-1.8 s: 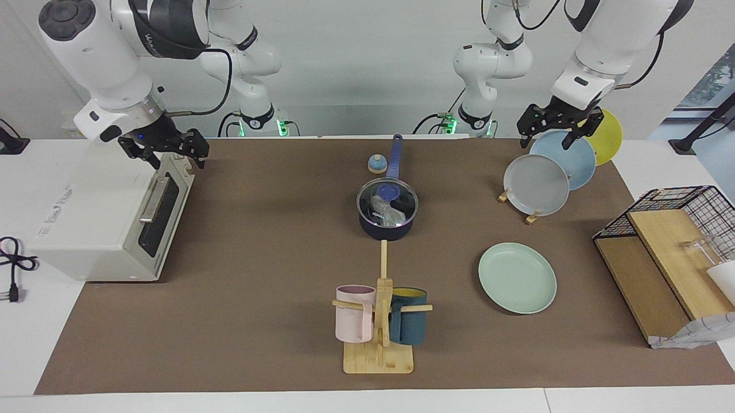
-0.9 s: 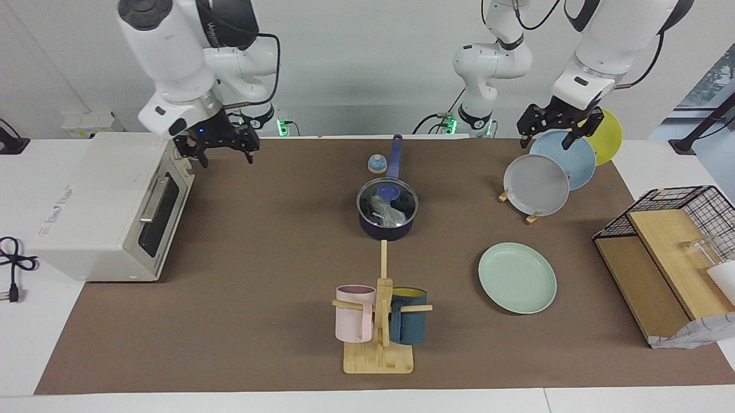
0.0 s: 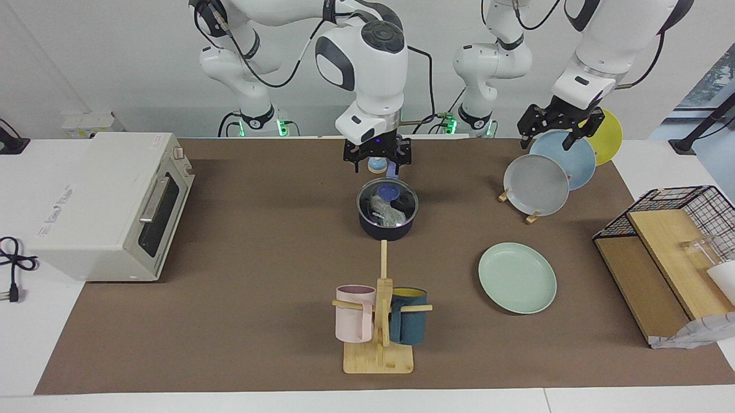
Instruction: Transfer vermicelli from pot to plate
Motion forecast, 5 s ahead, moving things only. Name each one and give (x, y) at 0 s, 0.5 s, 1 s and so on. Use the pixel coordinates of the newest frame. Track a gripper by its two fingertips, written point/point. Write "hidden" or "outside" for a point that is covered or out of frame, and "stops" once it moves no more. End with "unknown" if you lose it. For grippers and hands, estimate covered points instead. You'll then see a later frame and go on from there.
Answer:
glass lid with blue knob: (387, 202) (387, 202) (387, 202) (387, 202) (387, 202) (387, 202) (388, 202) (388, 202) (376, 208) (358, 217) (300, 244)
robot's left gripper: (527, 146)/(565, 147) (527, 147)/(566, 147) (527, 147)/(566, 147) (527, 147)/(566, 148) (527, 147)/(566, 148) (527, 147)/(566, 148) (527, 147)/(566, 148) (527, 147)/(566, 148) (526, 147)/(566, 148) (523, 147)/(562, 148) (448, 167)/(484, 165)
robot's right gripper: (357, 170)/(393, 173) (374, 186)/(407, 189) (373, 192)/(404, 194) (375, 195)/(402, 197) (377, 194)/(402, 196) (377, 194)/(402, 195) (378, 195)/(401, 196) (378, 195)/(400, 196) (374, 196)/(397, 195) (344, 210)/(369, 208) (289, 235)/(314, 231)

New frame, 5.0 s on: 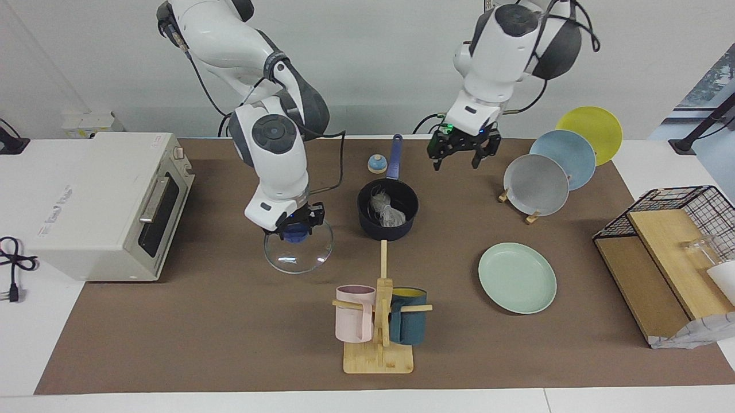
glass lid with blue knob: (297, 245) (279, 257) (264, 264) (254, 268) stops
white vermicelli bundle: (387, 210) (387, 210) (387, 210) (388, 211) (390, 211) (397, 209) (469, 202) (513, 223) (513, 267) (513, 271) (513, 273)
robot's left gripper: (442, 168)/(477, 166) (371, 196)/(401, 192) (370, 204)/(400, 202) (369, 214)/(398, 214) (382, 218)/(392, 219) (395, 204)/(403, 204) (469, 199)/(477, 198) (525, 247)/(533, 247) (517, 268)/(525, 268) (515, 272)/(523, 273) (512, 271)/(536, 272)
robot's right gripper: (286, 236)/(311, 232) (264, 252)/(288, 246) (246, 260)/(270, 253) (232, 263)/(256, 256) (230, 263)/(260, 254) (219, 244)/(256, 234) (192, 188)/(235, 181) (185, 161)/(229, 158) (185, 150)/(228, 149) (183, 140)/(225, 140) (178, 142)/(221, 142)

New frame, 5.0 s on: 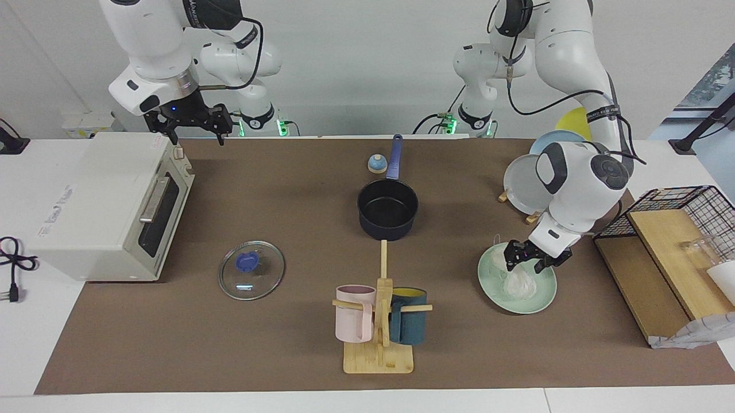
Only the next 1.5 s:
robot's left gripper: (512, 270)/(537, 272) (538, 219)/(575, 219) (542, 159)/(580, 158) (531, 158)/(569, 157)
robot's right gripper: (178, 142)/(221, 142) (177, 143)/(220, 144) (166, 144)/(209, 145) (157, 159)/(198, 160)

